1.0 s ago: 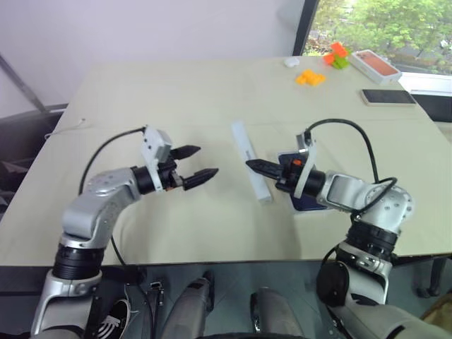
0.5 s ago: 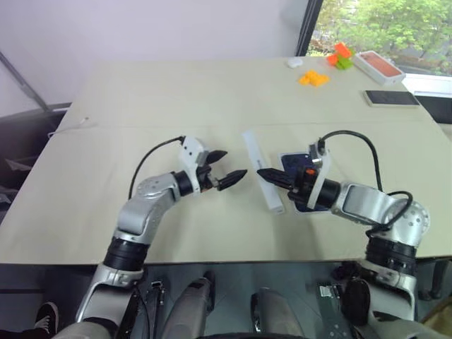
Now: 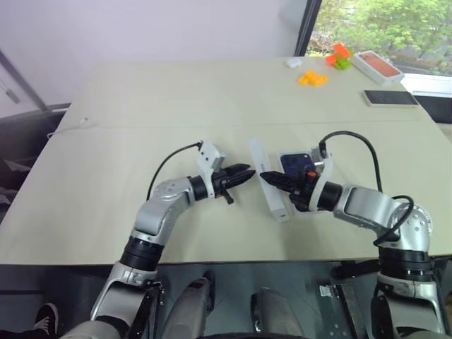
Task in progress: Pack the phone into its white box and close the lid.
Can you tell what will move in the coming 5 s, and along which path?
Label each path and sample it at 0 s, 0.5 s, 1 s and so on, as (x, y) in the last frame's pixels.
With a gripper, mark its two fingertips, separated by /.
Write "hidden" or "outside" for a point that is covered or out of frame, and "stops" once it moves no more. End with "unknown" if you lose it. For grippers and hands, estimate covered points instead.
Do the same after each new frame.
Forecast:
white phone box lid: (269, 180) (269, 180) (269, 180) (276, 180) (291, 181) (302, 182) (301, 183) (302, 182) (304, 181) (307, 178) (308, 177)
left gripper: (250, 165)/(256, 171) (253, 168)/(255, 170) (254, 168)/(256, 171) (264, 168)/(265, 170) (276, 168)/(278, 170) (288, 163)/(289, 165) (274, 156)/(275, 158) (263, 182)/(264, 184) (277, 181)/(278, 183) (280, 173)/(282, 175) (284, 172)/(285, 174)
right gripper: (260, 174)/(261, 177) (257, 171)/(259, 174) (282, 162)/(283, 165) (305, 157)/(306, 159) (319, 151)/(319, 153) (327, 148)/(328, 150) (321, 151)/(322, 153) (321, 158)/(322, 160) (320, 169)/(321, 171) (323, 167)/(323, 169) (325, 168)/(326, 170)

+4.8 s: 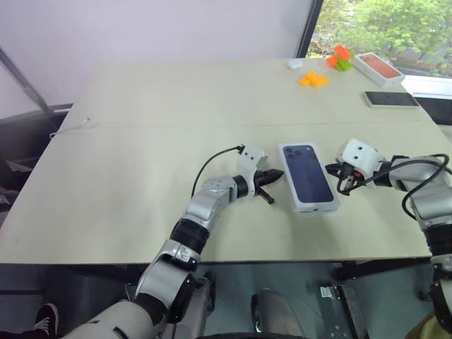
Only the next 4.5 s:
white phone box lid: (308, 177) (309, 178) (310, 179) (311, 181) (314, 182) (311, 183) stops
left gripper: (282, 171)/(284, 173) (285, 174)/(287, 177) (287, 177)/(289, 179) (288, 182)/(289, 184) (290, 184)/(292, 186) (286, 191)/(288, 193) (289, 182)/(291, 184) (289, 169)/(291, 171) (282, 165)/(283, 167) (278, 170)/(280, 172)
right gripper: (324, 167)/(325, 169) (327, 171)/(328, 173) (330, 176)/(331, 178) (333, 183)/(334, 186) (336, 190)/(337, 192) (332, 191)/(333, 193) (322, 185)/(323, 187) (315, 171)/(316, 173) (311, 158)/(311, 160) (307, 162)/(307, 165)

